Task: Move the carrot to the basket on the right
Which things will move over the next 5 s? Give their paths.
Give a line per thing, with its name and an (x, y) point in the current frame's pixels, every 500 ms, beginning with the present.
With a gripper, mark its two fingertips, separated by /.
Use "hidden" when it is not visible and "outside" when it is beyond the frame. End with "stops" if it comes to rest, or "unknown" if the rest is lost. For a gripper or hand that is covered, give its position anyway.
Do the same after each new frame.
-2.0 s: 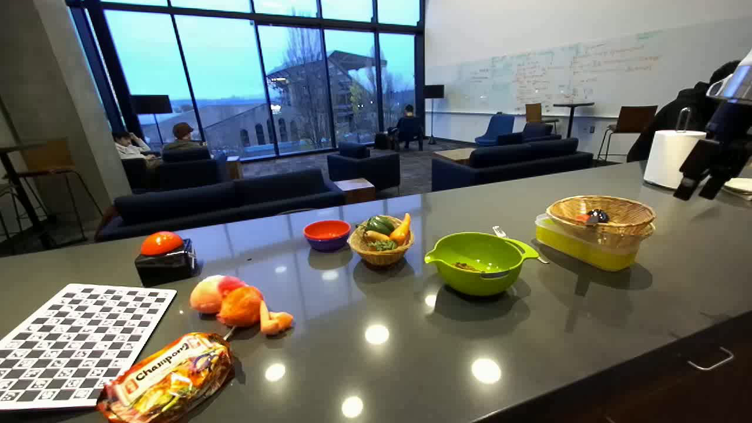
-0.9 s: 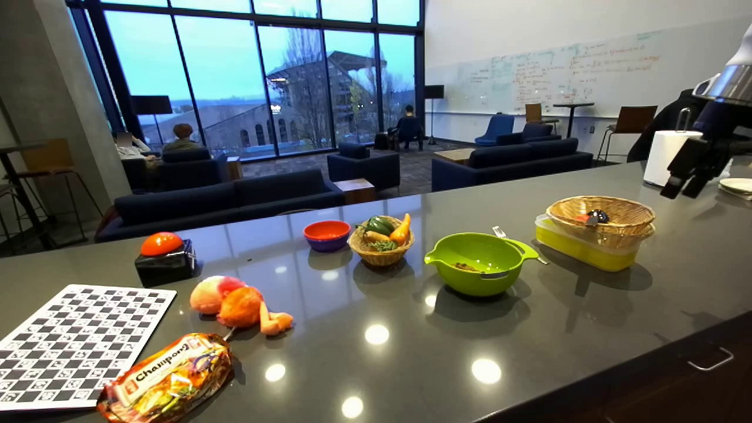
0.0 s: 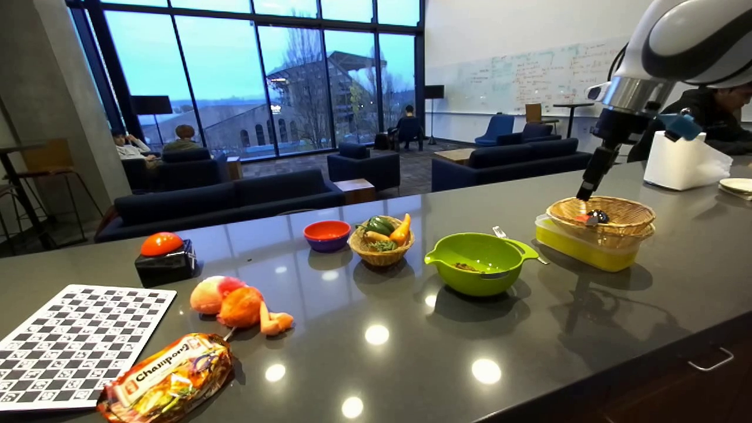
gripper: (589, 191)/(582, 200) (549, 194)/(547, 208) (516, 198)/(518, 215) (492, 202)/(496, 220) (472, 202)/(478, 222) (457, 192)/(462, 212) (449, 192)/(456, 213) (450, 193)/(456, 213) (436, 189)/(442, 210) (416, 190)/(421, 211) (410, 199)/(414, 219)

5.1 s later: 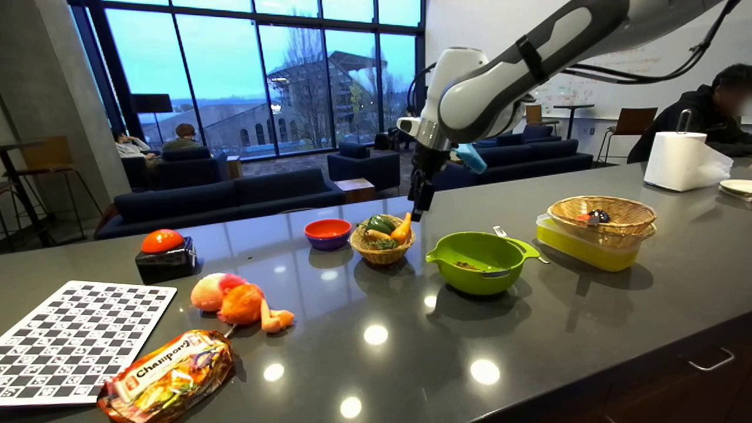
gripper: (410, 201)/(414, 220) (409, 209)/(413, 226) (408, 212)/(410, 228) (417, 212)/(411, 226) (427, 219)/(411, 231) (429, 221)/(410, 231) (425, 220)/(407, 230) (417, 218)/(401, 230) (417, 221)/(414, 235) (420, 214)/(429, 227) (408, 218)/(426, 229)

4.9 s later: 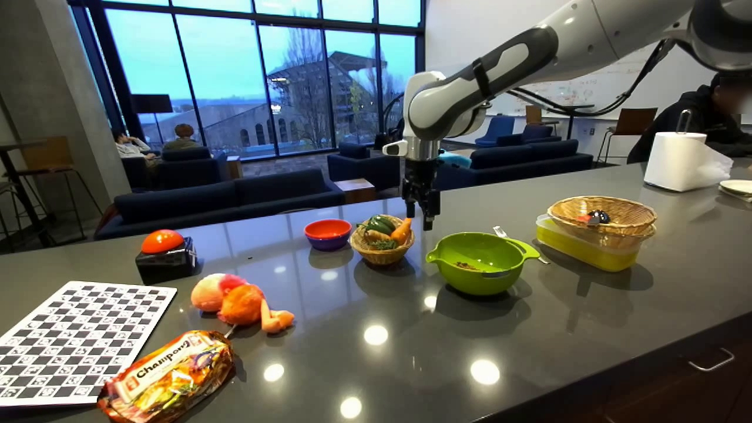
orange toy carrot: (397, 235) (397, 234) (397, 234) (397, 235) (396, 235) (395, 234) (391, 223) (387, 204) (392, 193) (405, 187) (426, 180)
gripper: (410, 218)/(427, 229) (398, 220)/(421, 229) (394, 223)/(417, 231) (393, 229)/(417, 236) (398, 230)/(410, 233) (399, 228)/(408, 231) (395, 220)/(403, 223) (391, 198)/(397, 201) (393, 189)/(395, 193) (405, 185)/(404, 189) (427, 179)/(423, 183)

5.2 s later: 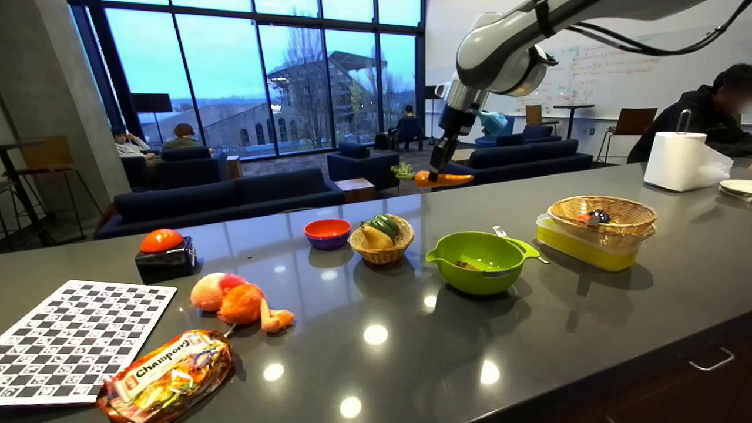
orange toy carrot: (436, 177) (465, 172) (495, 167) (521, 167) (539, 170) (545, 171) (547, 171) (564, 173) (591, 180) (608, 187) (616, 194)
gripper: (435, 178)/(432, 181) (461, 173)/(456, 176) (496, 166)/(489, 167) (518, 169)/(510, 169) (540, 173)/(531, 172) (545, 172)/(535, 171) (545, 173)/(535, 172) (561, 174)/(550, 174) (593, 182)/(580, 182) (611, 189)/(597, 189) (619, 196)/(605, 195)

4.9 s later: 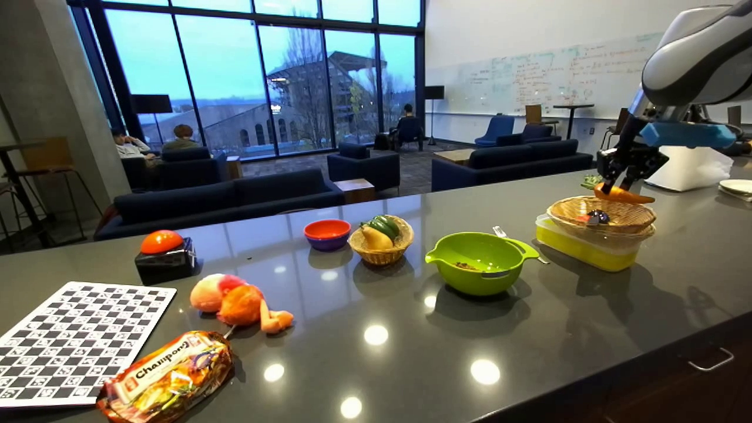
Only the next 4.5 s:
orange toy carrot: (618, 193) (610, 197) (604, 205) (602, 208) stops
gripper: (620, 194)/(605, 194) (612, 197)/(598, 197) (608, 204)/(595, 204) (603, 209)/(590, 209) (602, 210)/(589, 209) (607, 209)/(586, 208) (618, 202)/(584, 202) (638, 186)/(599, 191) (658, 175)/(616, 182) (664, 167)/(620, 175)

